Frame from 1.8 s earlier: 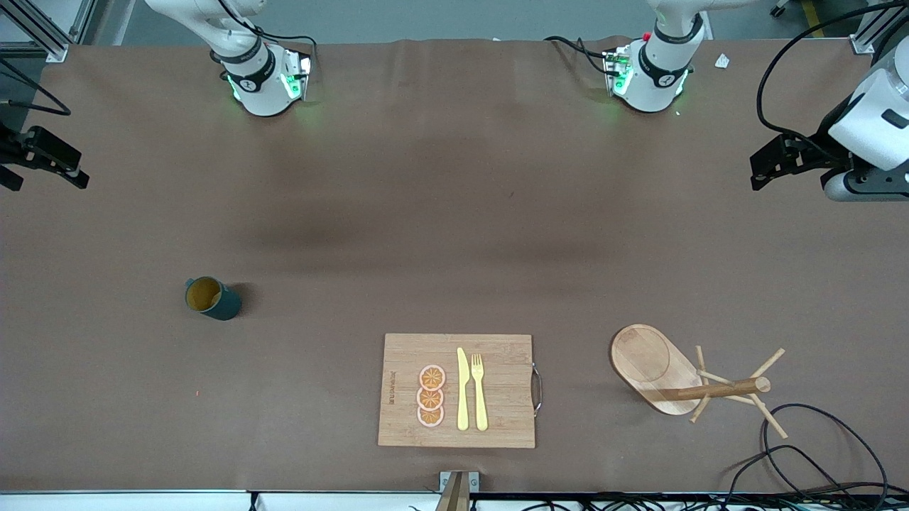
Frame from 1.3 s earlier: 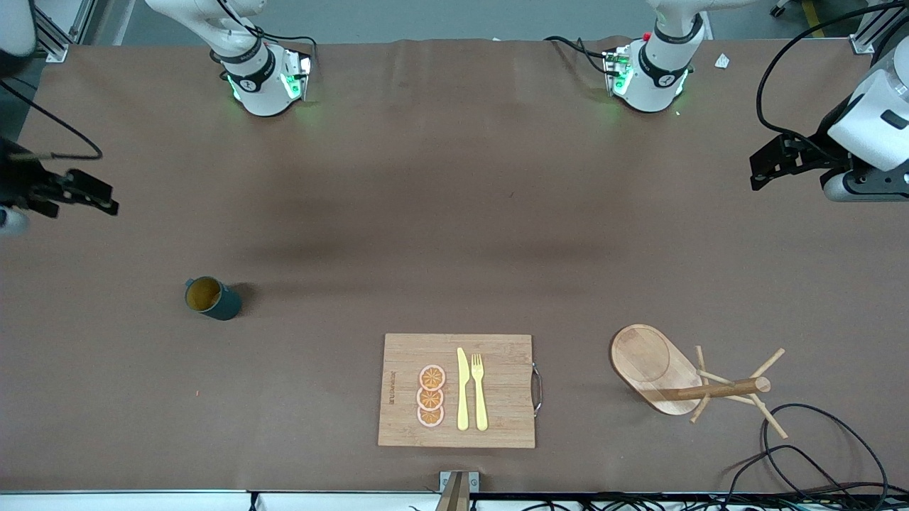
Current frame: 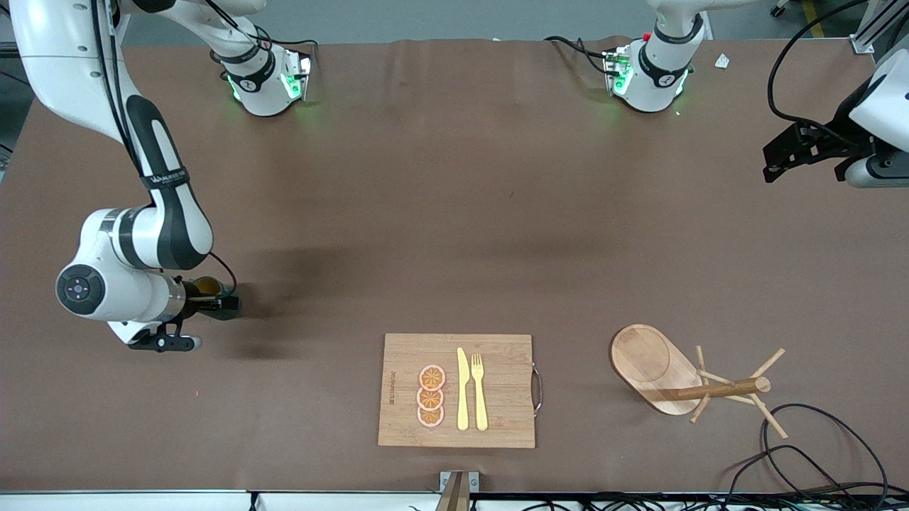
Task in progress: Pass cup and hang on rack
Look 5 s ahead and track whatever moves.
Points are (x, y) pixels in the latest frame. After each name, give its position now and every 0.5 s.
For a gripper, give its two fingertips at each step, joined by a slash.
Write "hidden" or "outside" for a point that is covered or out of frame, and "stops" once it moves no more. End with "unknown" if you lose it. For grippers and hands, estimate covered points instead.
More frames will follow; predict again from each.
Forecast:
dark teal mug: (213, 298) (212, 300) (217, 302) (283, 291) (390, 269) (480, 257) (488, 257) stops
robot's left gripper: (767, 178)/(833, 177) (783, 180)/(848, 177) (783, 180)/(849, 177) (782, 180)/(848, 177) (779, 179)/(844, 177) (757, 181)/(821, 178) (708, 186)/(768, 178) (673, 193)/(731, 182) (628, 197)/(683, 183) (570, 209)/(622, 192) (507, 228)/(553, 209)
robot's right gripper: (194, 303)/(231, 304) (212, 302)/(223, 302) (220, 304)/(221, 304) (285, 294)/(287, 295) (405, 259)/(407, 259) (493, 251)/(494, 251) (499, 256)/(501, 257) (497, 254)/(505, 257) (476, 259)/(511, 272) (364, 315)/(407, 326) (205, 342)/(254, 347)

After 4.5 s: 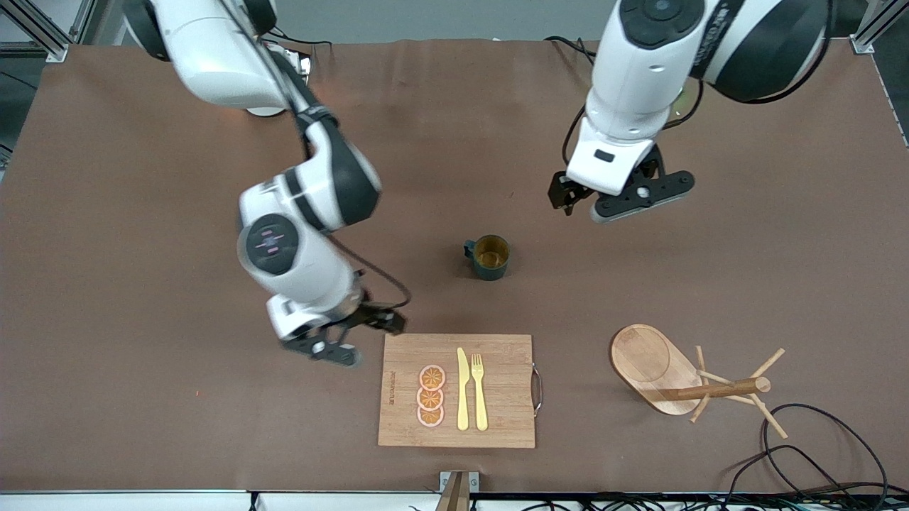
robot's left gripper: (567, 210)/(619, 193) (501, 231)/(547, 211) (459, 243)/(496, 220) (449, 247)/(479, 221) (451, 247)/(475, 222) (456, 251)/(477, 227) (459, 251)/(477, 230) (463, 255)/(480, 234) (465, 252)/(478, 237) stops
robot's right gripper: (351, 320)/(394, 330) (190, 342)/(240, 346) (75, 283)/(131, 281) (39, 210)/(98, 207) (38, 190)/(97, 188) (40, 190)/(99, 188) (34, 188)/(94, 187) (23, 187)/(83, 188) stops

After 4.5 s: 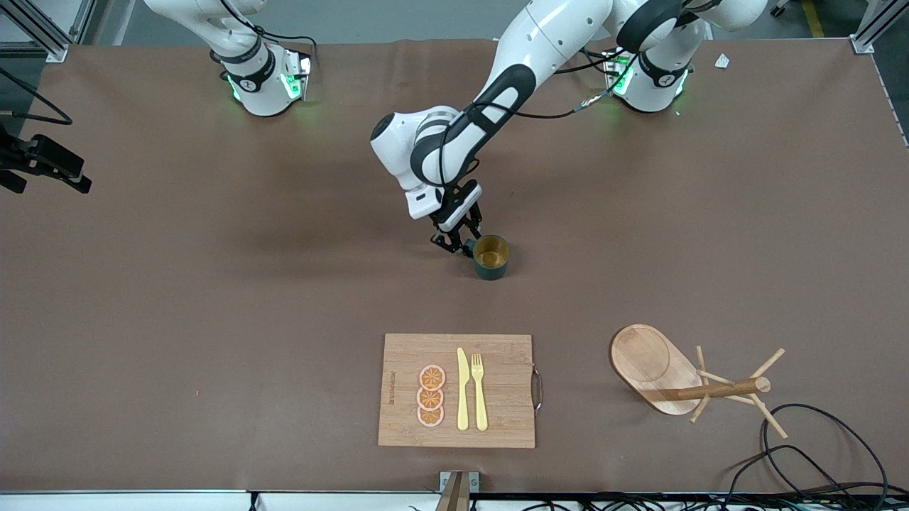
dark teal mug: (489, 257) (490, 260) (492, 264) (498, 269) (530, 284) (566, 312) (595, 333) (626, 348) (652, 358) (661, 359) (671, 359)
robot's left gripper: (467, 253)/(479, 239) (471, 251)/(478, 243) (470, 254)/(476, 248) (475, 260)/(481, 254) (500, 270)/(507, 262) (540, 297)/(545, 288) (577, 323)/(580, 313) (612, 338)/(613, 328) (642, 351)/(643, 340) (657, 353)/(656, 342) (673, 350)/(671, 339)

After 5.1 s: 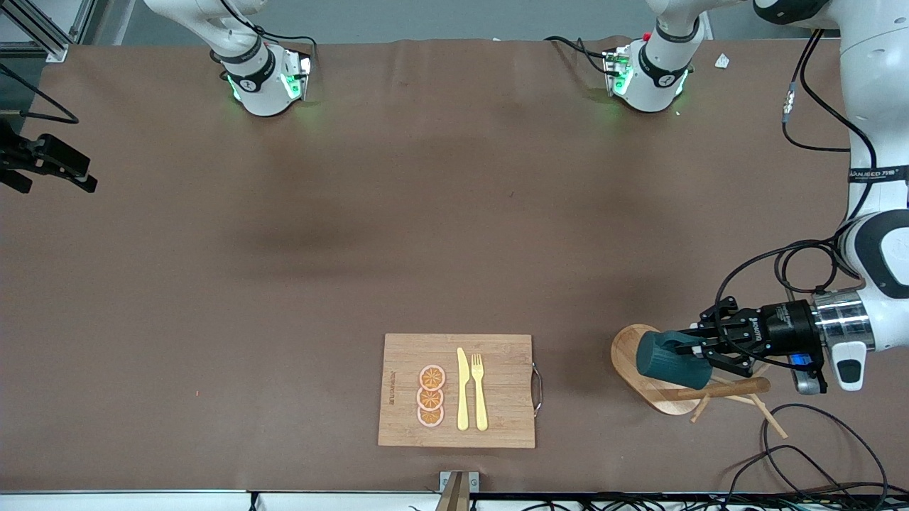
dark teal mug: (673, 359) (682, 363) (690, 367) (698, 371) stops
robot's left gripper: (676, 349)/(675, 339) (690, 350)/(688, 341) (699, 353)/(696, 344) (705, 358)/(701, 349) (711, 360)/(707, 351) (709, 362)/(706, 352) (707, 362)/(703, 352) (709, 362)/(705, 353) (714, 371)/(702, 343) (719, 367)/(707, 332) (680, 318)/(701, 297)

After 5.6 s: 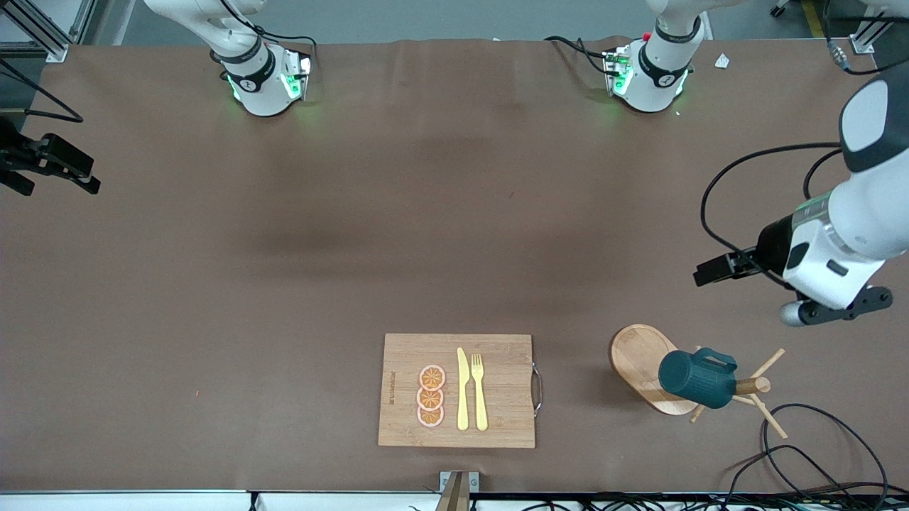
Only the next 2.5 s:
robot's left gripper: (698, 280)/(747, 269) (749, 238)/(811, 232) (782, 180)/(850, 172) (779, 135)/(847, 131) (772, 124)/(838, 120) (760, 121)/(825, 117)

